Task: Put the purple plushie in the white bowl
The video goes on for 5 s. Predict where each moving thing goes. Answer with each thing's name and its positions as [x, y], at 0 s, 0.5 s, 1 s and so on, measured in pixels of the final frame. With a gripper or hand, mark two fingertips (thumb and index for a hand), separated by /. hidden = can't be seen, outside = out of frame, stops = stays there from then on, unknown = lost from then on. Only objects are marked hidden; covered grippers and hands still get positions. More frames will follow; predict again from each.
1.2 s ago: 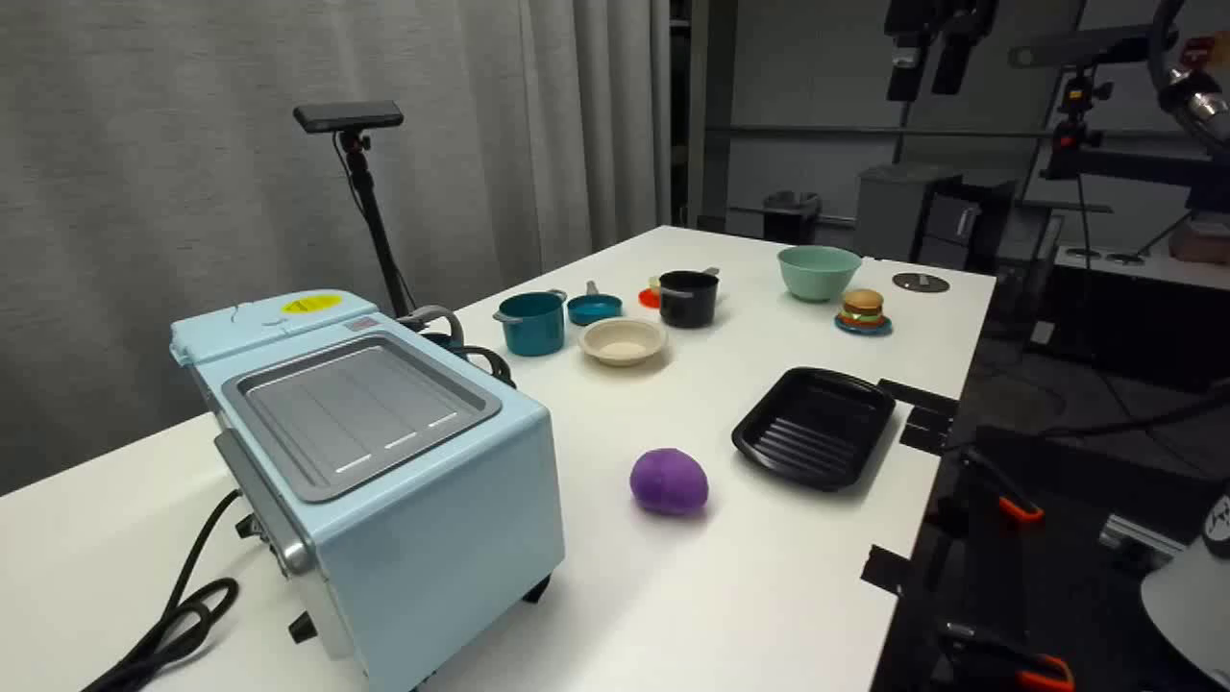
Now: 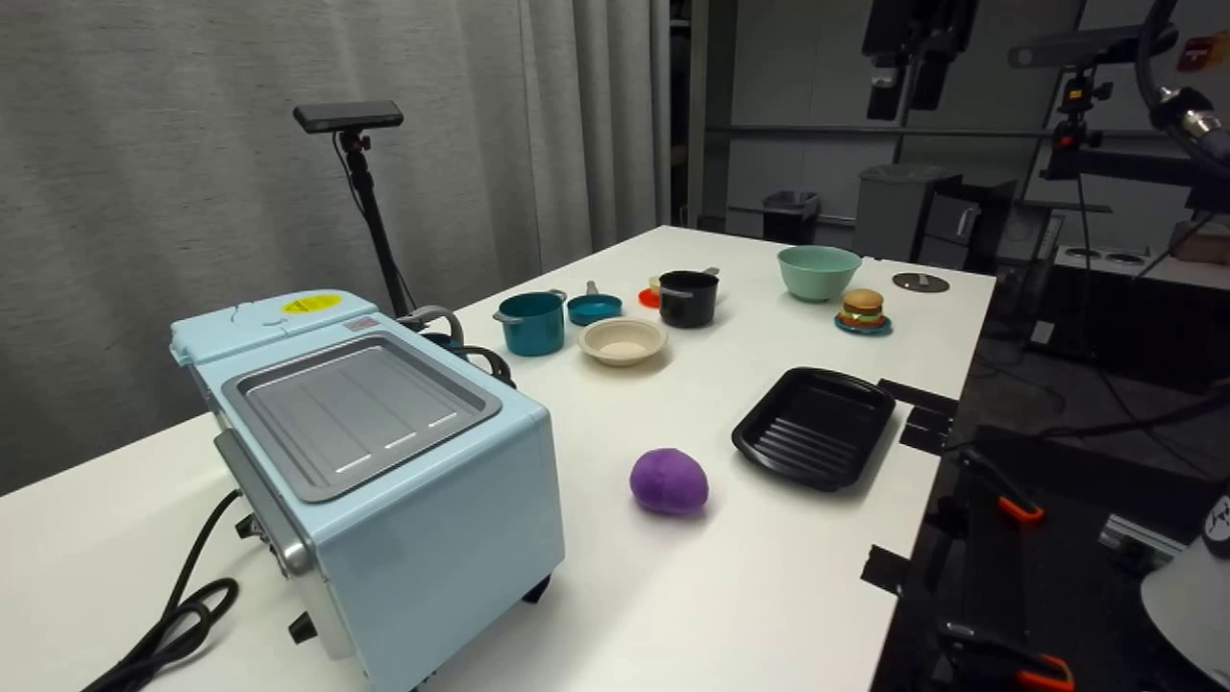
purple plushie: [669, 481] [669, 481] [669, 481] [669, 481] [669, 481] [668, 481] [660, 472] [608, 411] [567, 338] [576, 301] [600, 299]
human hand: outside outside outside outside outside outside outside [1205, 219]/[1195, 236] [1187, 215]/[1173, 234] [1185, 235]/[1170, 254] [1191, 257]/[1174, 279]
gripper: [923, 106]/[883, 117] [810, 186]/[769, 207] [725, 283]/[680, 311] [705, 350]/[662, 383] [706, 432]/[663, 479] [695, 451]/[654, 501] [677, 461]/[650, 494] [625, 420]/[612, 432] [570, 327]/[558, 333] [584, 293]/[572, 297] [608, 296]/[598, 300]

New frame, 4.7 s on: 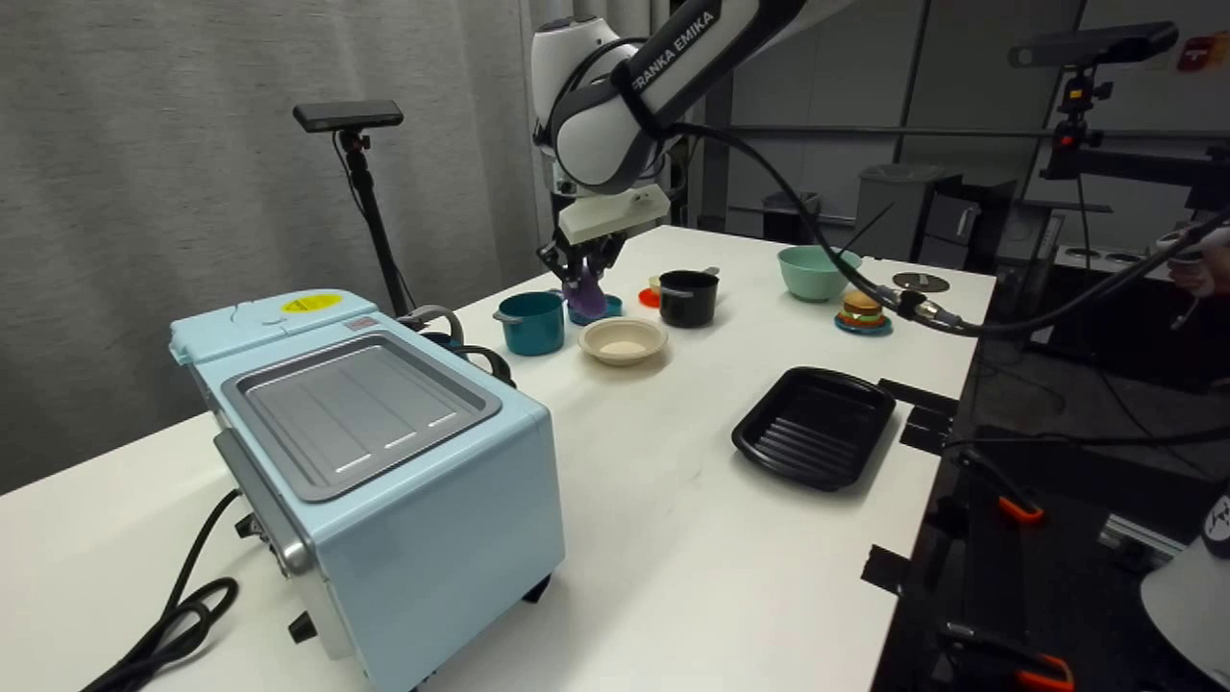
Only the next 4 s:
purple plushie: [584, 294] [606, 304] [618, 323] [621, 337] stops
human hand: [1188, 244]/[1172, 263] [1188, 264]/[1170, 288] [1178, 282]/[1155, 307] [1182, 286]/[1161, 311] outside outside outside outside outside
gripper: [592, 290]/[581, 294] [615, 299]/[605, 304] [626, 322]/[616, 327] [635, 335]/[617, 344] [637, 306]/[594, 327] [626, 260]/[578, 277] [629, 240]/[581, 255] stops

